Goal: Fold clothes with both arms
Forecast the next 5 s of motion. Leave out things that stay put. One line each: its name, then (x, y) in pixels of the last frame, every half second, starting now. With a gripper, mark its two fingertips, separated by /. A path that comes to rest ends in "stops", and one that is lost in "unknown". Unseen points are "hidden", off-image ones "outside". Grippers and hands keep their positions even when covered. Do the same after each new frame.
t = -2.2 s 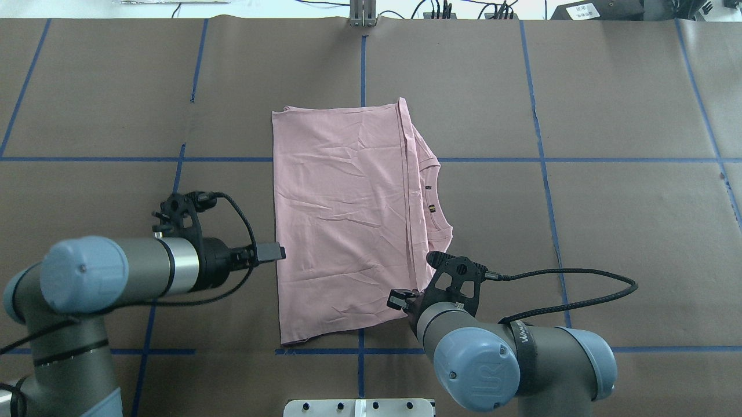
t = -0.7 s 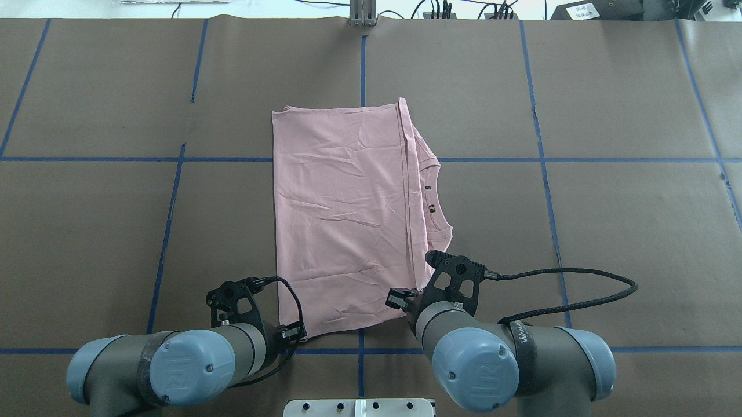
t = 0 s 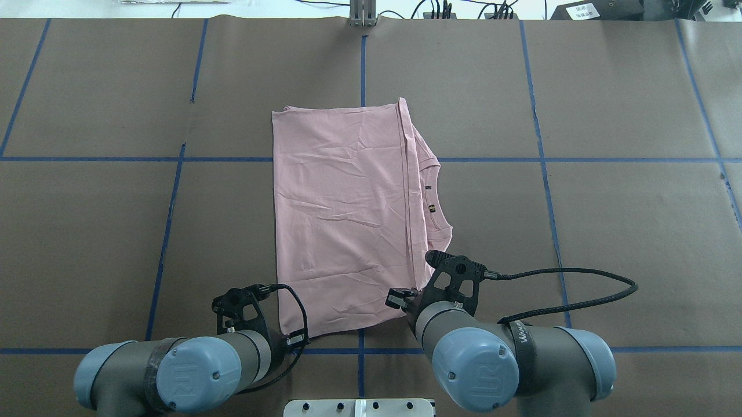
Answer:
pink shirt: (352, 219) (352, 219) (356, 237) (361, 257) (360, 251) (358, 234) (358, 225) (359, 217) stops
robot's left gripper: (286, 341)/(295, 338) (291, 340)/(292, 340) (296, 338)/(297, 337) (283, 343)/(284, 343) (285, 311)/(286, 311) (284, 233)/(285, 233) (284, 191)/(285, 191) (270, 133)/(279, 133) (235, 104)/(274, 108) (223, 105)/(267, 111) (181, 109)/(223, 122)
robot's right gripper: (412, 293)/(414, 294) (412, 293)/(414, 293) (412, 290)/(414, 291) (425, 306)/(427, 306) (421, 307)/(423, 308) (410, 246)/(411, 246) (404, 200)/(406, 200) (398, 138)/(410, 141) (399, 113)/(437, 116) (408, 112)/(449, 113) (481, 104)/(523, 101)

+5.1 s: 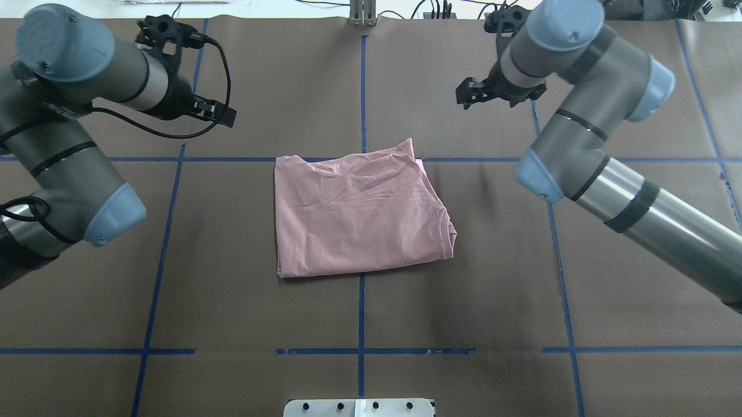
robot's left gripper: (171, 107)/(213, 122) (55, 78)/(96, 103) outside outside outside outside stops
robot's right gripper: (497, 103)/(539, 98) (620, 102)/(662, 91) (723, 142)/outside outside outside outside outside stops

